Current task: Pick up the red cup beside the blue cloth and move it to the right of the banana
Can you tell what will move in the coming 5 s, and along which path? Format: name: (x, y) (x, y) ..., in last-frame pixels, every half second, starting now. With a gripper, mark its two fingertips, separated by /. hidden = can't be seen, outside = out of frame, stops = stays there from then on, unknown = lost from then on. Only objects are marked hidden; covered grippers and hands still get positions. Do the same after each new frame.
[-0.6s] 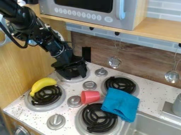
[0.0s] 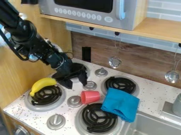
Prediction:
red cup: (90, 97) (90, 97) (90, 97) (92, 97) (95, 96) (96, 96) (91, 97) (86, 97) (85, 98) stops
black robot gripper: (70, 88)/(85, 85) (73, 93)/(87, 89) (75, 97)/(90, 92) (79, 98)/(91, 94) (85, 96)/(92, 94) (89, 94)/(92, 94) (86, 90)/(89, 89) (83, 85)/(86, 85) (80, 87)/(86, 87) (78, 89)/(90, 91) (76, 89)/(91, 93)

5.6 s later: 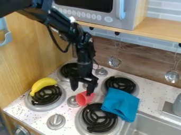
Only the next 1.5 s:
red cup: (85, 98) (84, 98) (82, 97) (73, 90)
black robot gripper: (74, 91)/(88, 96) (74, 98)/(87, 102) (72, 97)/(83, 101) (62, 90)/(74, 92)

